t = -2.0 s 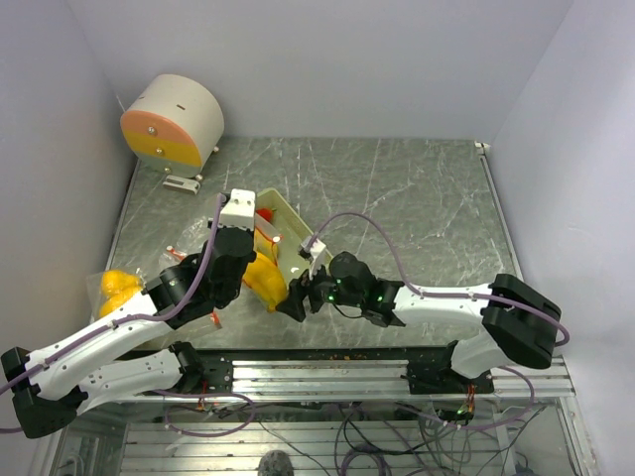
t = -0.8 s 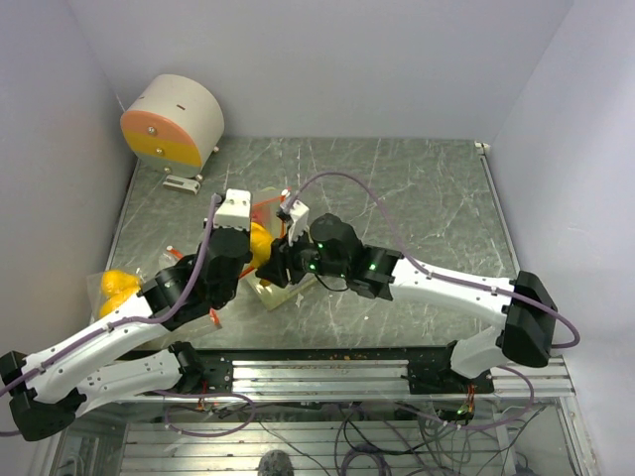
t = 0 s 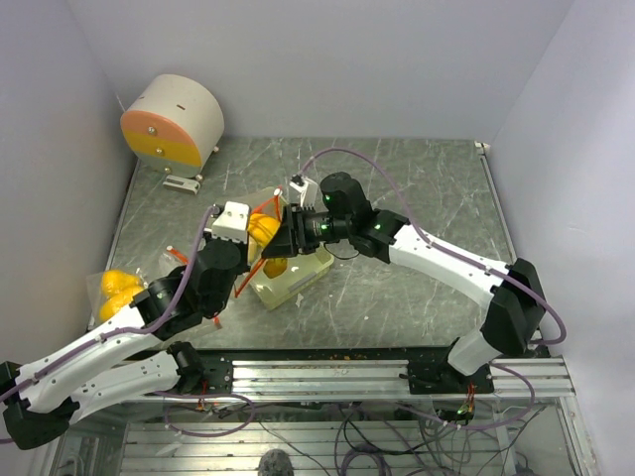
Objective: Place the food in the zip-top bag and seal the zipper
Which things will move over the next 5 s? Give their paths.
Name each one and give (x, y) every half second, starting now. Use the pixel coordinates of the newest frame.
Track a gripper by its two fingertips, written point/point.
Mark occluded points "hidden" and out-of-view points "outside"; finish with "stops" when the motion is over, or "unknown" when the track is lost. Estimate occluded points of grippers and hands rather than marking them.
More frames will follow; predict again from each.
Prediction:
clear zip-top bag with red zipper: (242, 243) (246, 248) (250, 248) (254, 250) (249, 247) (222, 246) (193, 253) (203, 258) (215, 263) (223, 274) (224, 276)
yellow banana bunch: (264, 241) (269, 235) (269, 226) (264, 238) (245, 244) (219, 248) (189, 258) (198, 262) (209, 265) (217, 282) (218, 283)
single yellow banana: hidden hidden hidden (264, 243) (264, 243) (264, 243) (264, 243) (272, 227) (280, 210) (285, 210) (281, 249)
robot's left gripper: (240, 233)/(240, 233) (243, 237)/(243, 237) (252, 236)/(252, 236) (259, 235)/(259, 235) (235, 218)/(235, 218) (168, 203)/(168, 203) (162, 216)/(162, 216) (159, 223)/(159, 223) (178, 227)/(178, 227) (210, 241)/(210, 241) (211, 240)/(211, 240)
robot's right gripper: (264, 254)/(272, 252) (270, 244)/(276, 247) (268, 231)/(275, 237) (260, 227)/(272, 233) (274, 217)/(295, 215) (288, 209)/(314, 204) (259, 239)/(282, 232) (265, 249)/(278, 244) (291, 232)/(298, 230) (299, 225)/(307, 220) (302, 260)/(308, 253)

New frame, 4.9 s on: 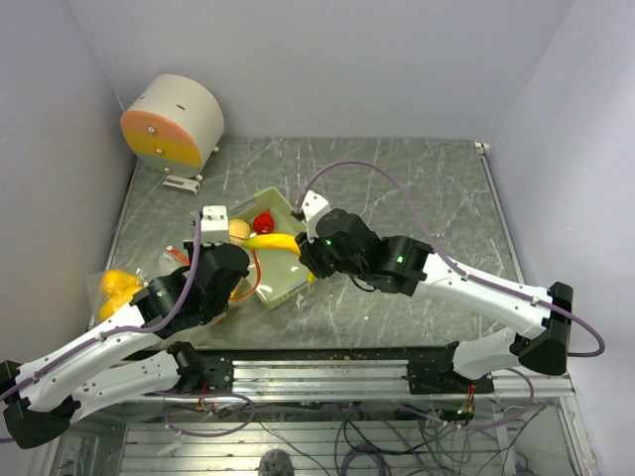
clear zip-top bag with red zipper: (224, 276) (223, 276) (222, 276) (223, 274) (203, 266) (194, 270) (202, 270) (217, 275) (226, 277) (227, 277) (205, 273)
yellow banana bunch: (218, 284) (217, 283) (216, 283) (217, 281) (198, 277) (188, 280) (197, 281) (211, 287) (220, 291) (221, 290) (201, 286)
single yellow banana: (284, 247) (261, 266) (229, 277) (226, 280) (207, 269) (198, 274) (206, 274) (221, 280) (230, 284) (231, 284) (213, 278)
red apple: (263, 223) hidden hidden (263, 223) (263, 223) (264, 223) (268, 225) (269, 228) (254, 247) hidden (176, 266)
robot's left gripper: (211, 240)/(211, 240) (211, 236)/(211, 236) (213, 237)/(213, 237) (213, 238)/(213, 238) (164, 226)/(164, 226) (172, 230)/(172, 230) (173, 231)/(173, 231) (192, 237)/(192, 237) (216, 240)/(216, 240) (215, 241)/(215, 241) (190, 238)/(190, 238)
robot's right gripper: (303, 257)/(310, 250) (277, 274)/(283, 266) (248, 269)/(260, 253) (269, 263)/(288, 245) (269, 229)/(291, 218) (254, 223)/(275, 214) (262, 228)/(275, 223) (266, 218)/(277, 207) (248, 281)/(251, 265) (233, 272)/(252, 247) (256, 226)/(283, 204)

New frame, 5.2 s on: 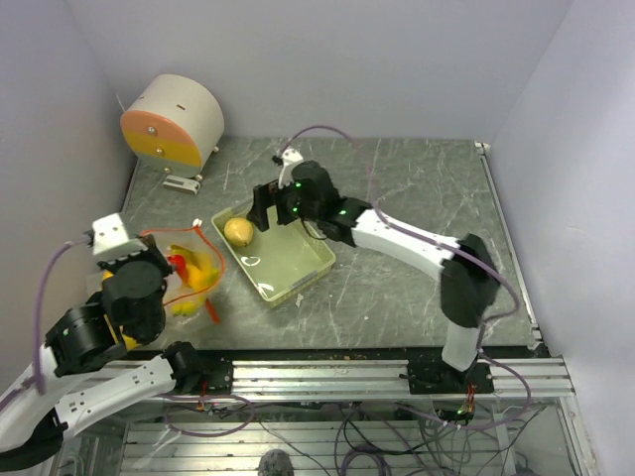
clear zip-top bag with red zipper: (186, 270) (175, 276) (176, 277) (204, 274) (229, 274) (229, 275) (226, 275) (226, 275) (227, 277) (227, 279) (232, 278)
yellow banana bunch: (184, 284) (172, 290) (171, 289) (197, 288) (221, 291) (222, 292) (219, 291) (218, 291) (218, 292) (218, 293) (226, 284)
single yellow banana: (196, 273) (183, 279) (183, 281) (211, 279) (235, 280) stops
red apple: (176, 266) hidden hidden hidden hidden hidden hidden hidden hidden hidden (228, 287)
round pale yellow fruit: (238, 231) (238, 231) (246, 229) (269, 213) (271, 235) (254, 259) (239, 263) (230, 269) (232, 271) stops
robot's left gripper: (151, 234)/(151, 234) (145, 238)/(145, 238) (150, 238)/(150, 238) (177, 233)/(177, 233) (224, 241)/(224, 241) (219, 240)/(219, 240) (217, 242)/(217, 242) (216, 243)/(216, 243) (214, 246)/(214, 246) (217, 247)/(217, 247) (208, 241)/(221, 239)
robot's right gripper: (248, 217)/(277, 203) (236, 232)/(262, 221) (235, 235)/(254, 228) (267, 221)/(287, 213) (268, 253)/(280, 233) (251, 277)/(264, 259) (230, 265)/(254, 242) (252, 246)/(280, 231) (242, 226)/(266, 226) (239, 237)/(252, 238) (247, 235)/(250, 234)

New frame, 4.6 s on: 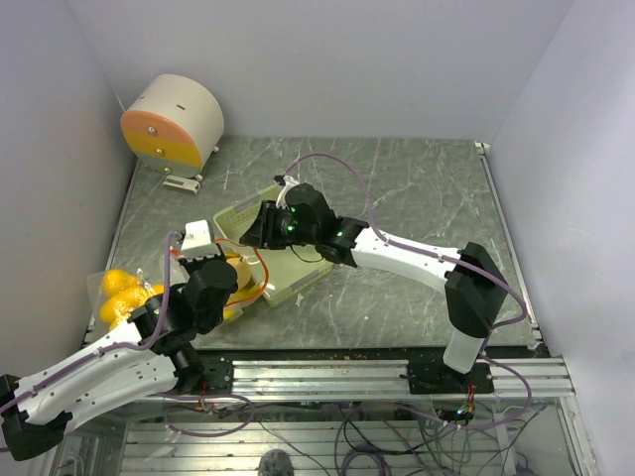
clear zip-top bag with red zipper: (228, 280) (233, 278) (254, 283) (272, 289) (281, 292) (288, 295) (285, 297) stops
yellow banana bunch: (218, 294) (229, 280) (238, 281) (246, 286) (250, 291) (257, 298) (257, 304) stops
single yellow banana: (235, 286) (239, 280) (249, 281) (260, 283) (267, 287) (274, 293) (273, 298) stops
red apple: hidden (228, 287) (245, 300) (262, 311) (272, 315) (284, 318) stops
round pale yellow fruit: (236, 273) (235, 268) (265, 285) (291, 299) (303, 302) (311, 303) (309, 304) (307, 306) (306, 305) stops
robot's left gripper: (218, 247)/(218, 247) (185, 231)/(225, 225) (159, 218)/(197, 228) (225, 221)/(256, 250) (253, 245)/(272, 284) (278, 255)/(288, 280) (291, 270)/(291, 270) (283, 269)/(283, 269) stops
robot's right gripper: (241, 240)/(249, 240) (236, 226)/(239, 225) (239, 221)/(240, 219) (254, 250)/(253, 248) (266, 257)/(264, 254) (276, 266)/(274, 263) (280, 259)/(276, 249) (292, 258)/(287, 231) (277, 253)/(275, 247) (281, 259)/(275, 247) (277, 256)/(273, 248)

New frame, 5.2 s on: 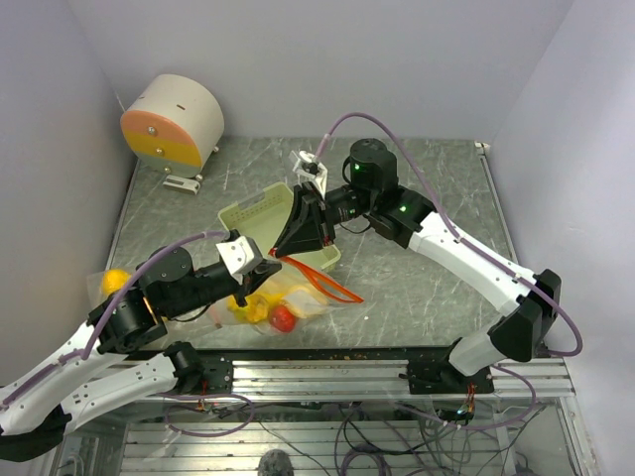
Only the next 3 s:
clear zip-top bag with red zipper: (282, 294) (274, 288) (259, 280) (228, 268) (213, 264) (221, 277) (244, 280)
yellow banana bunch: (253, 303) (244, 300) (226, 297) (199, 291) (200, 296) (205, 300) (216, 301)
single yellow banana: (269, 297) (260, 294) (244, 291) (215, 283) (207, 284) (204, 291) (212, 296)
red apple: (283, 317) (275, 312) (261, 306) (236, 291) (226, 281) (217, 282) (224, 284)
round pale yellow fruit: (305, 300) (296, 295) (280, 284) (248, 265) (229, 254) (222, 261) (227, 264)
robot's left gripper: (282, 265)/(282, 265) (275, 264)/(275, 264) (256, 253)/(256, 253) (198, 233)/(198, 233) (184, 226)/(184, 226) (163, 228)/(205, 218) (165, 228)/(208, 220)
robot's right gripper: (275, 253)/(274, 250) (275, 251)/(274, 249) (282, 249)/(282, 247) (299, 240)/(298, 237) (306, 213)/(329, 195) (326, 208)/(358, 200) (338, 208)/(372, 203)

